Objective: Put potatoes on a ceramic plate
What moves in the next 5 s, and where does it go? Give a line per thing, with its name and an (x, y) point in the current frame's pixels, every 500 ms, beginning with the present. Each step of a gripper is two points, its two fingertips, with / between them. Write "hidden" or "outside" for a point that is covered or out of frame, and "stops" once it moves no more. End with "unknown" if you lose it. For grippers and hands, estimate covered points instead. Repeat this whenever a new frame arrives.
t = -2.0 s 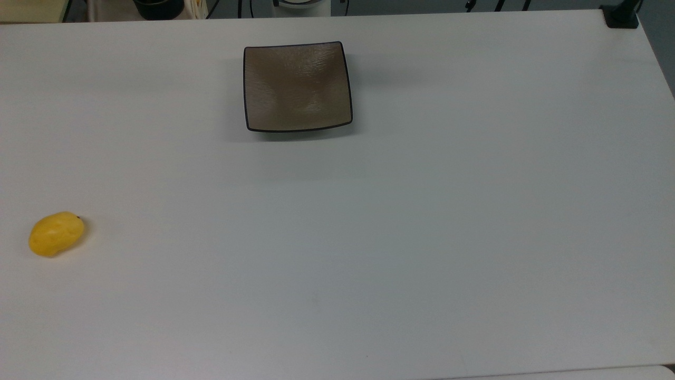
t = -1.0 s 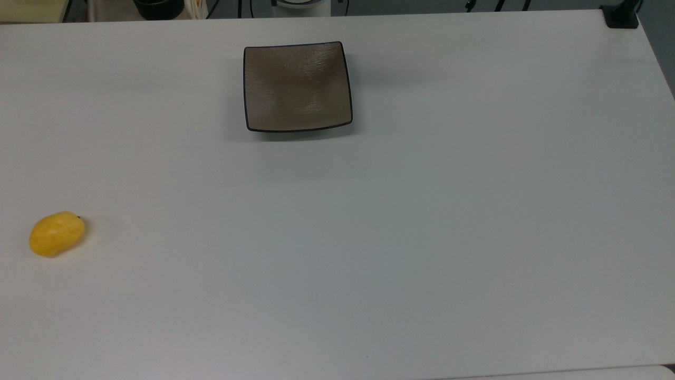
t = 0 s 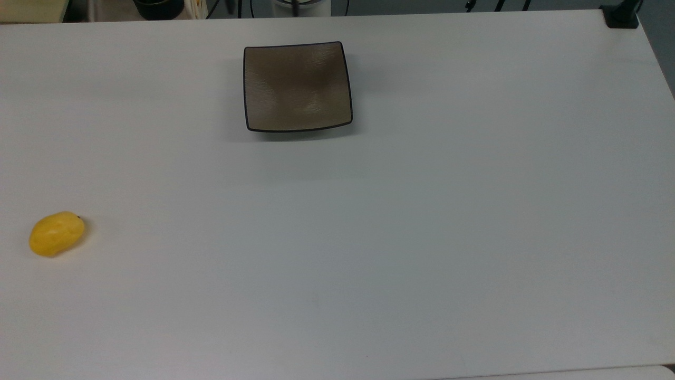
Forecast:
yellow potato: (57, 233) (57, 233) (57, 233) (57, 233) (57, 233) (57, 233) (57, 235) (55, 239) (42, 230) (67, 172) (155, 81)
black two-finger gripper: outside (123, 62)/(175, 84) (54, 112)/(92, 143) (14, 158)/(43, 192) (25, 191)/(52, 224) (32, 209)/(57, 241) (42, 219)/(68, 248) (49, 228)/(69, 249) (36, 218)/(59, 241) (55, 161)/(85, 182) (135, 73)/(178, 87)

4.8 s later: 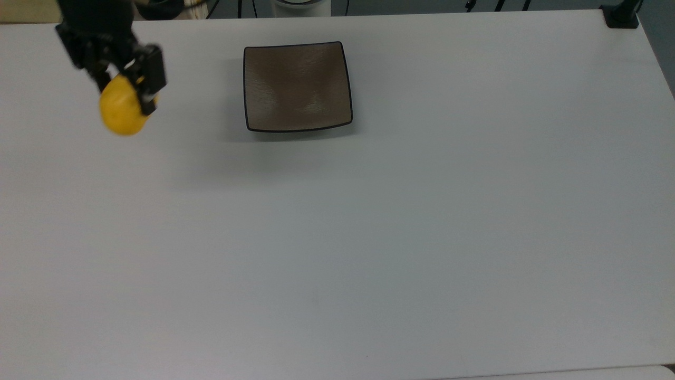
yellow potato: (127, 103) (217, 34) (277, 37) (300, 60) (297, 81) (294, 86) (292, 82) (297, 84) stops
black two-finger gripper: (108, 92)/(149, 111) (196, 32)/(242, 36) (258, 42)/(299, 37) (282, 64)/(320, 59) (279, 85)/(315, 80) (276, 89)/(313, 84) (272, 89)/(314, 84) (266, 84)/(317, 79) outside outside outside

